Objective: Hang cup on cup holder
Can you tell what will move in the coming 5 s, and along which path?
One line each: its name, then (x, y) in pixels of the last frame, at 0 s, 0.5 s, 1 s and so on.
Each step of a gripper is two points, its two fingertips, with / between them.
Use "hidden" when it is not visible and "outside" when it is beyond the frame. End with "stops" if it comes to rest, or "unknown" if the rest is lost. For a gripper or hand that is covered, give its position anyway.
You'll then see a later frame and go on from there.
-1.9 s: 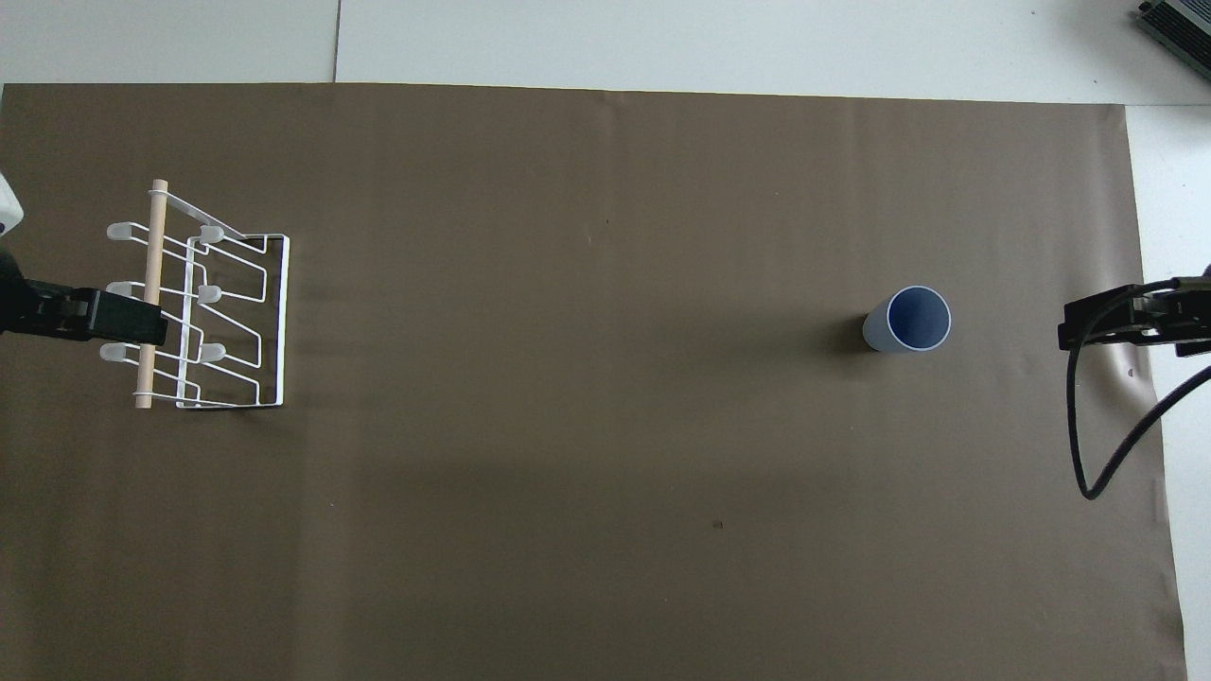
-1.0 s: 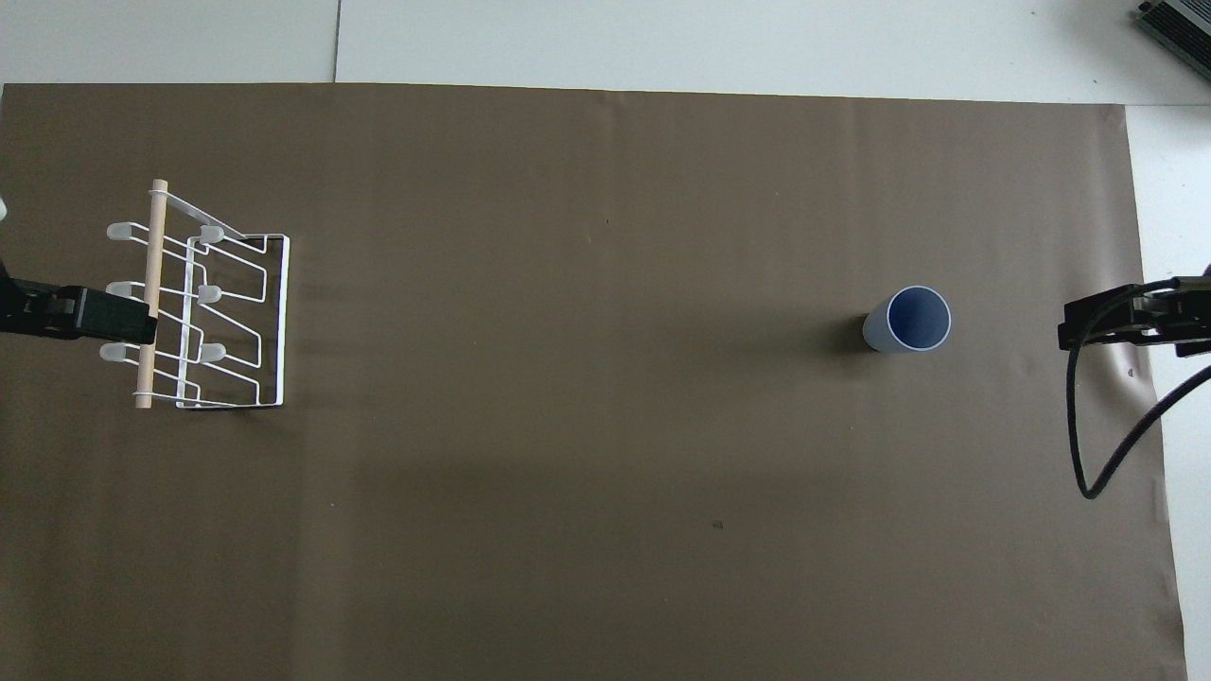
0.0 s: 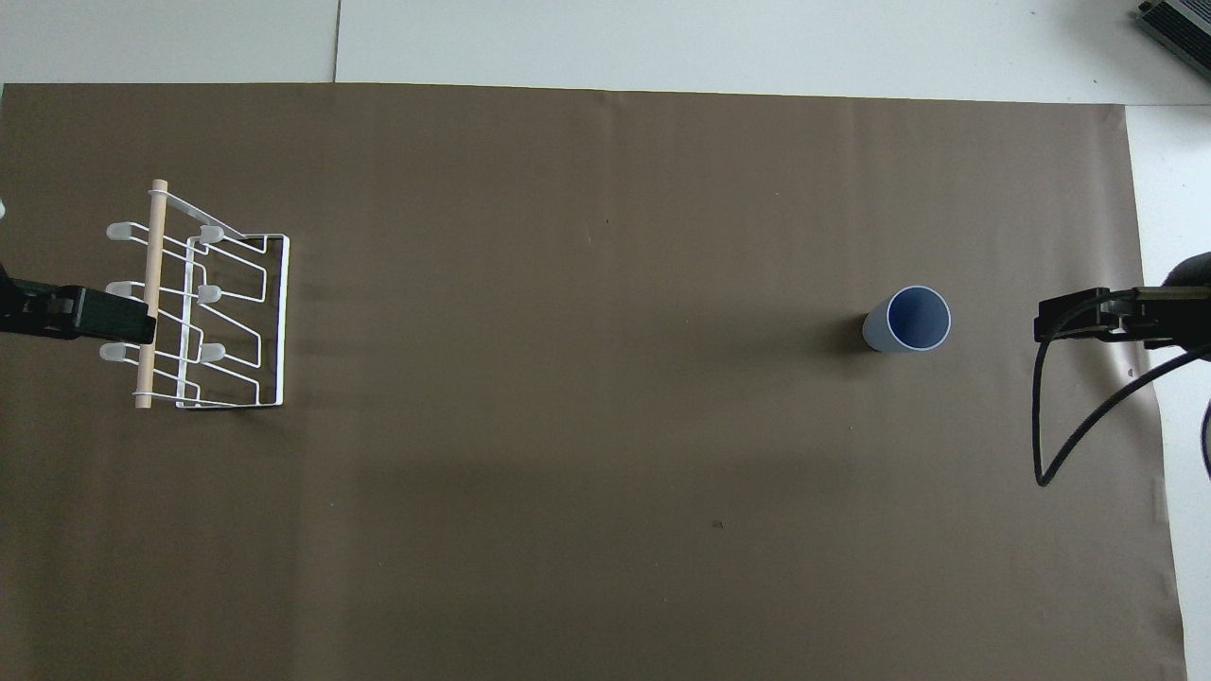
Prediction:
blue plastic cup: (908, 320) (908, 320) (908, 320) (908, 320) (908, 320) (908, 320) (907, 311) (898, 285) (886, 277) (822, 257) (756, 235)
robot's left gripper: (139, 328)/(28, 321) (139, 328)/(28, 321) (139, 328)/(28, 321) (139, 328)/(28, 321) (139, 328)/(28, 321) (139, 328)/(28, 321) (139, 328)/(28, 321) (139, 328)/(28, 321) (139, 328)/(28, 321) (143, 328)/(32, 322) (220, 315)/(124, 335)
robot's right gripper: (1146, 337)/(1042, 330) (1093, 325)/(1002, 319) (1021, 302)/(944, 300) (993, 297)/(921, 297) (978, 307)/(909, 308) (952, 310)/(923, 311) (935, 310)/(931, 310) (933, 285)/(929, 285) (871, 270)/(868, 269) (794, 253)/(792, 251) (747, 232)/(746, 230)

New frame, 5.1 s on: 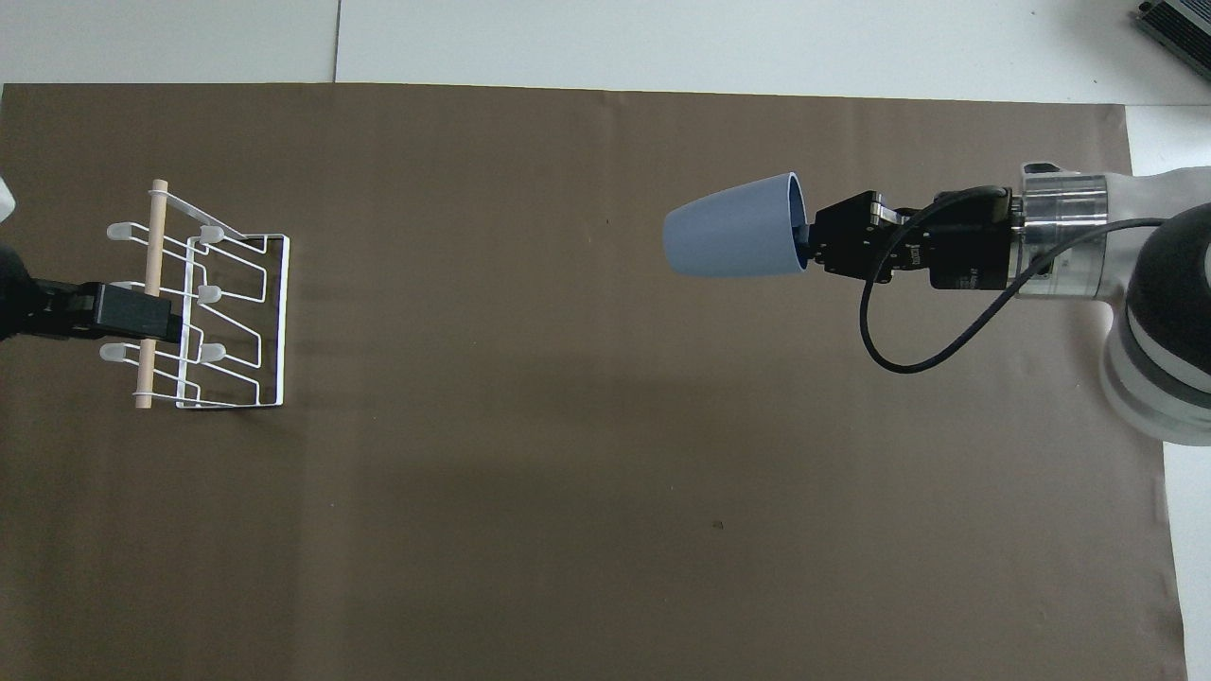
blue plastic cup: (738, 229) (616, 219) (569, 239) (555, 249) stops
robot's left gripper: (248, 301)/(161, 339) (321, 209)/(280, 312) (406, 170)/(396, 299) (462, 173)/(471, 302) (492, 198)/(513, 320) (475, 179)/(509, 295) (496, 188)/(529, 302) (518, 202)/(546, 314) (524, 207)/(545, 295) stops
robot's right gripper: (726, 236)/(726, 233) (639, 248)/(639, 244) (603, 265)/(603, 261) (590, 276)/(589, 273) (590, 276)/(589, 273) (591, 275)/(590, 272) (591, 275)/(591, 271) (591, 275)/(590, 271) (592, 276)/(591, 272) (592, 276)/(591, 272) (594, 283)/(589, 262)

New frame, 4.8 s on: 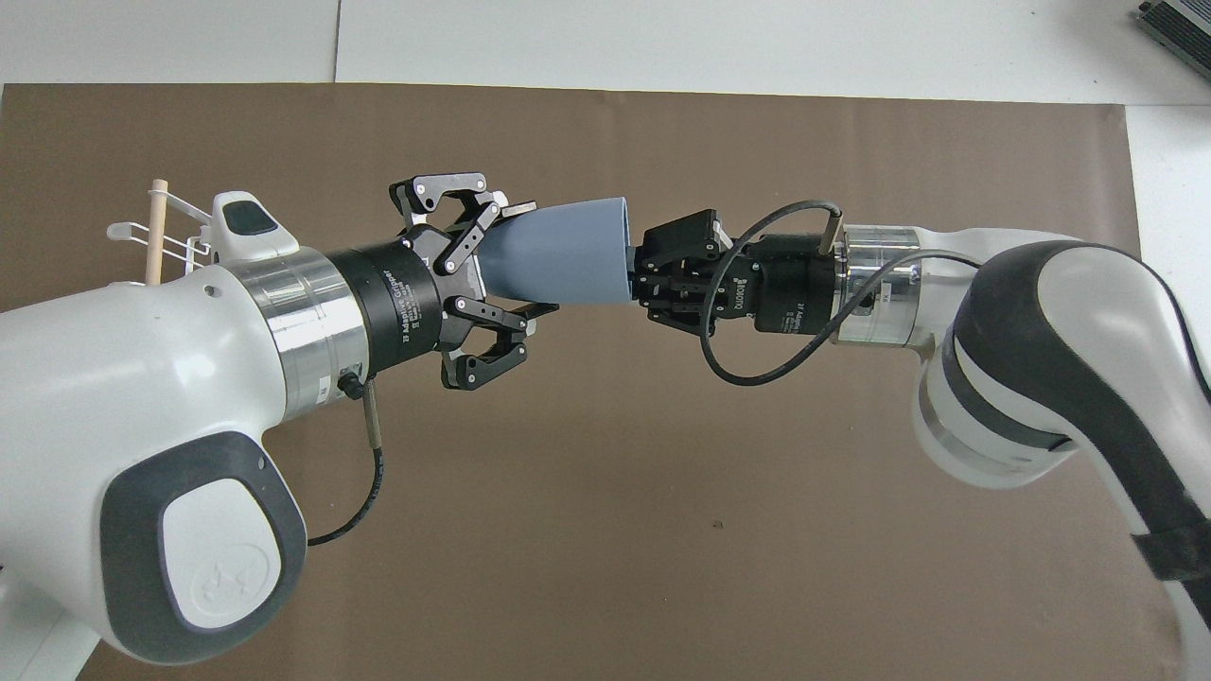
blue plastic cup: (556, 253) (551, 259) (516, 268) (367, 240) (240, 228) (175, 214) (173, 207) (199, 221) (210, 232) (222, 245) (235, 252)
robot's left gripper: (525, 209)/(545, 296) (522, 211)/(539, 297) (488, 216)/(489, 298) (347, 179)/(335, 252) (225, 172)/(186, 227) (169, 165)/(111, 205) (180, 162)/(120, 193) (210, 183)/(149, 206) (220, 201)/(160, 223) (212, 196)/(136, 221) (189, 196)/(97, 219)
robot's right gripper: (593, 281)/(589, 264) (604, 293)/(595, 250) (658, 313)/(630, 263) (743, 321)/(692, 297) (839, 296)/(771, 293) (925, 280)/(845, 289) (1066, 275)/(970, 279) (1159, 310)/(1054, 300) (1166, 312)/(1057, 304) (1167, 316)/(1059, 307) (1167, 325)/(1060, 316)

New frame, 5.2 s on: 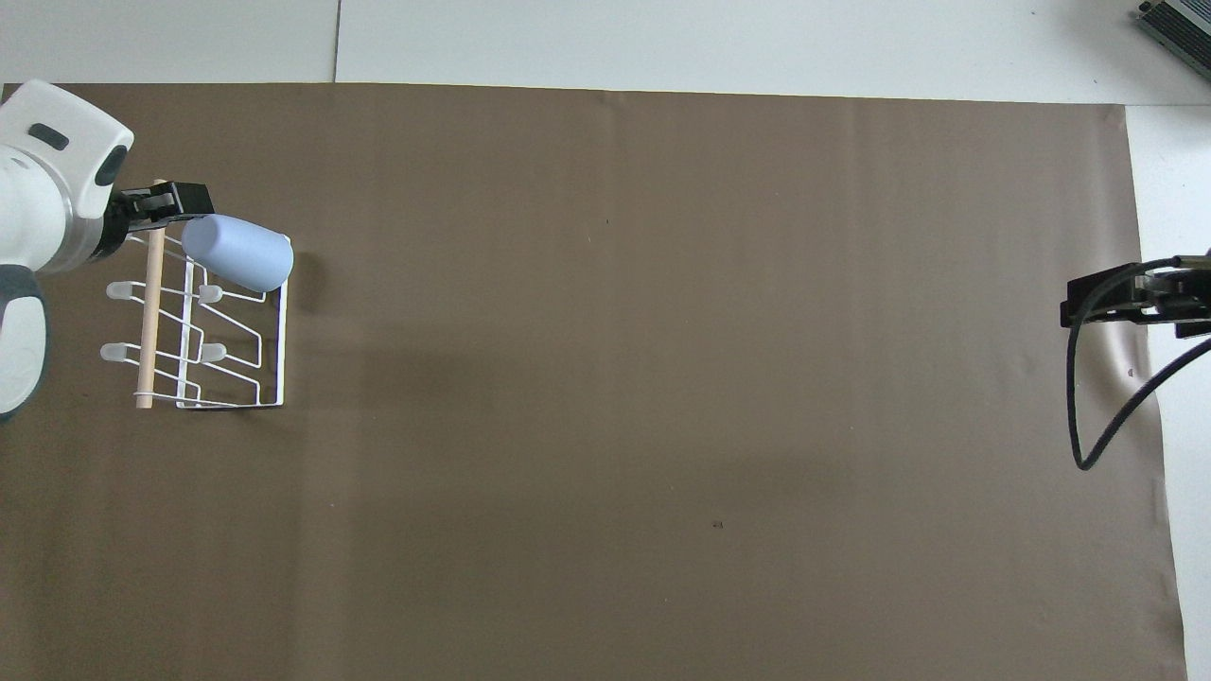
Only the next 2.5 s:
robot's left gripper: (189, 205)/(93, 225) (148, 221)/(39, 235) (134, 262)/(23, 266) (153, 285)/(42, 282) (125, 307)/(11, 303) (126, 326)/(10, 320)

